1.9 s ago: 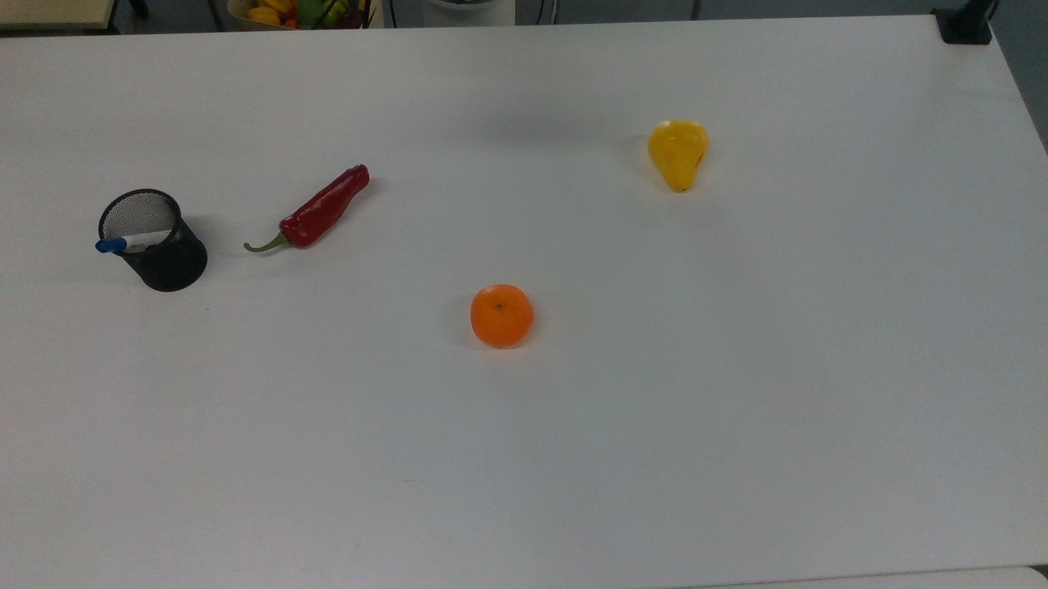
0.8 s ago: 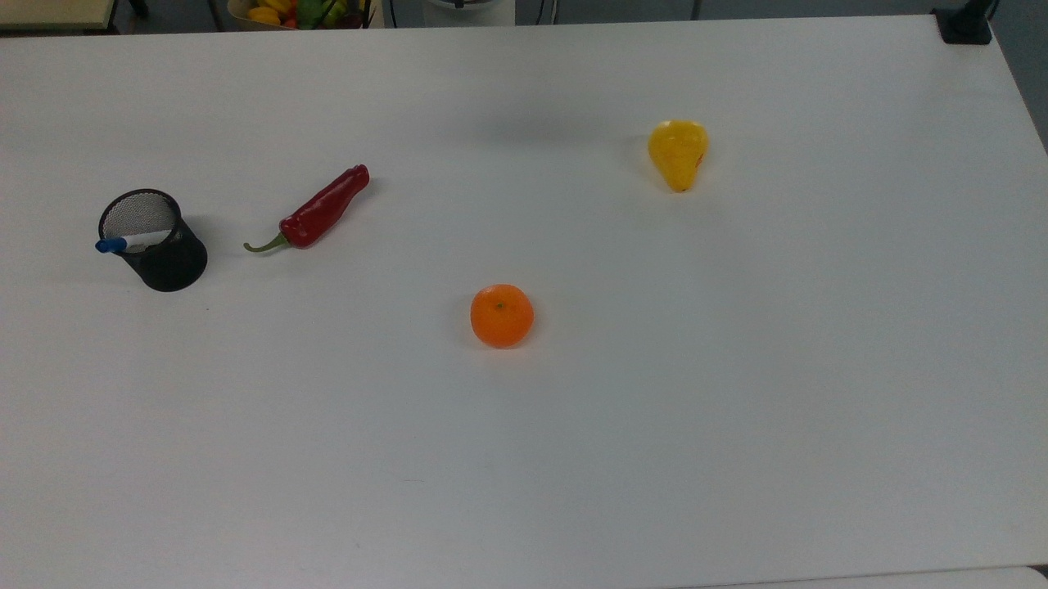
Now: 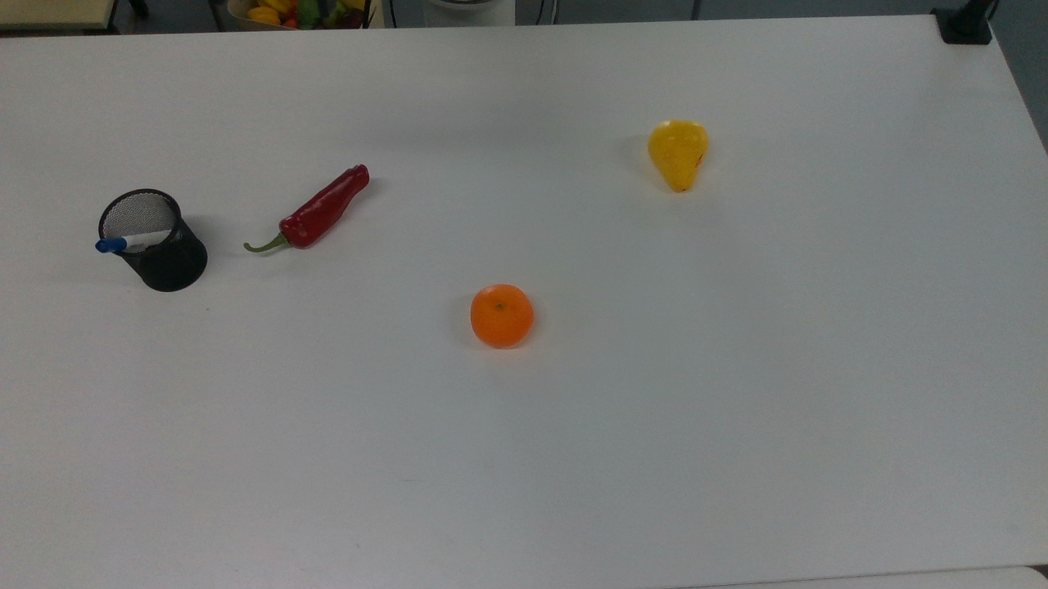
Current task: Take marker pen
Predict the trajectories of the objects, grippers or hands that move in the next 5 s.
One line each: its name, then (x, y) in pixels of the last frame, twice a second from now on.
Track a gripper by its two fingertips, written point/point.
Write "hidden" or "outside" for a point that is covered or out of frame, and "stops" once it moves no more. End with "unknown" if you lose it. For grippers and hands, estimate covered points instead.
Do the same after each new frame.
white marker pen with blue cap: (141, 240) (141, 240) (141, 240) (141, 240) (141, 240) (141, 240) (141, 240) (141, 240) (136, 240) (128, 236) (105, 221)
gripper: (228, 2)/(325, 14) (127, 60)/(211, 85) (94, 136)/(157, 163) (78, 181)/(127, 206) (79, 207)/(122, 231) (84, 224)/(127, 248) (79, 233)/(123, 257) (89, 242)/(125, 260) (100, 249)/(113, 256) (98, 248)/(112, 255) (68, 228)/(82, 236)

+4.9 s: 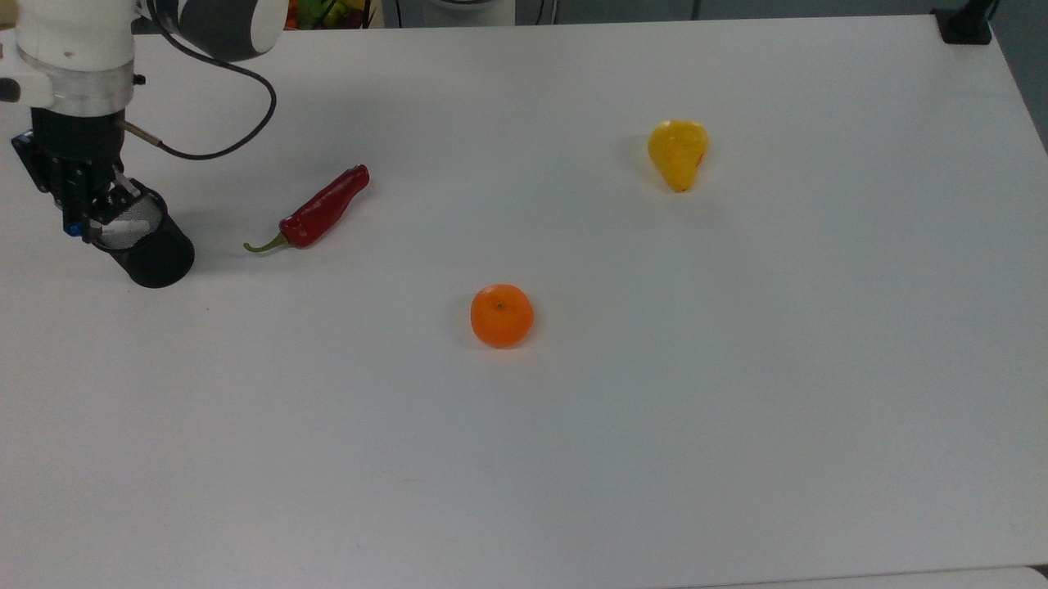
white marker pen with blue cap: (113, 227) (59, 183) (176, 130) (333, 117) (473, 137) (547, 164) (568, 192) (573, 216) (572, 232) (578, 236) (586, 234)
gripper: (75, 234)/(89, 242) (15, 173)/(31, 181) (76, 109)/(93, 115) (298, 111)/(316, 113) (461, 149)/(479, 150) (546, 195)/(562, 195) (572, 232)/(586, 231) (569, 263)/(583, 262) (567, 272)/(583, 271) (547, 272)/(603, 267) (521, 210)/(597, 212)

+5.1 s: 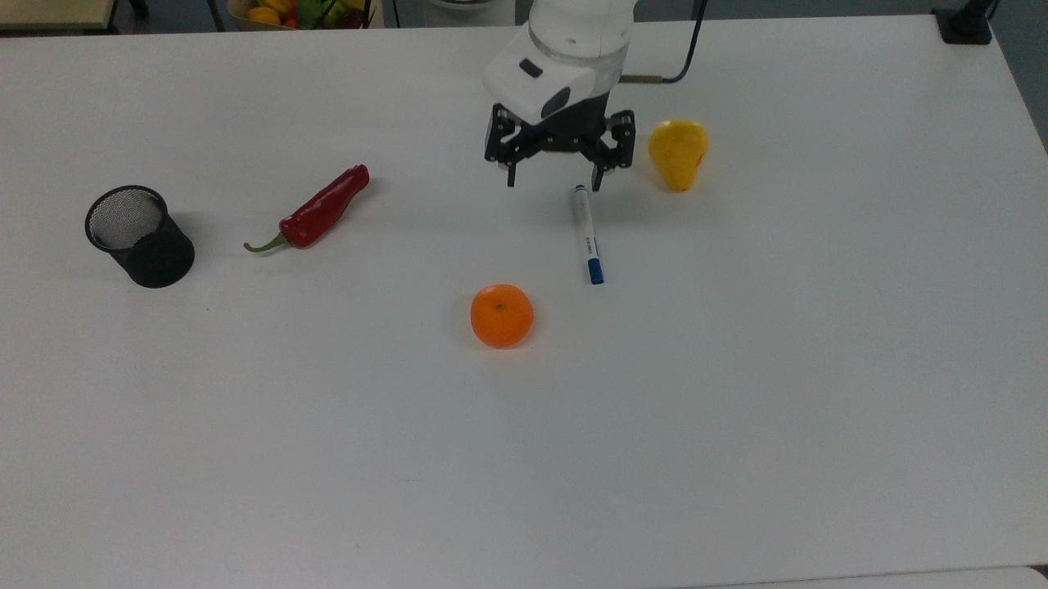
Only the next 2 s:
gripper: (516, 185)/(594, 189) (461, 57)/(548, 70) outside outside (326, 25)/(419, 20)

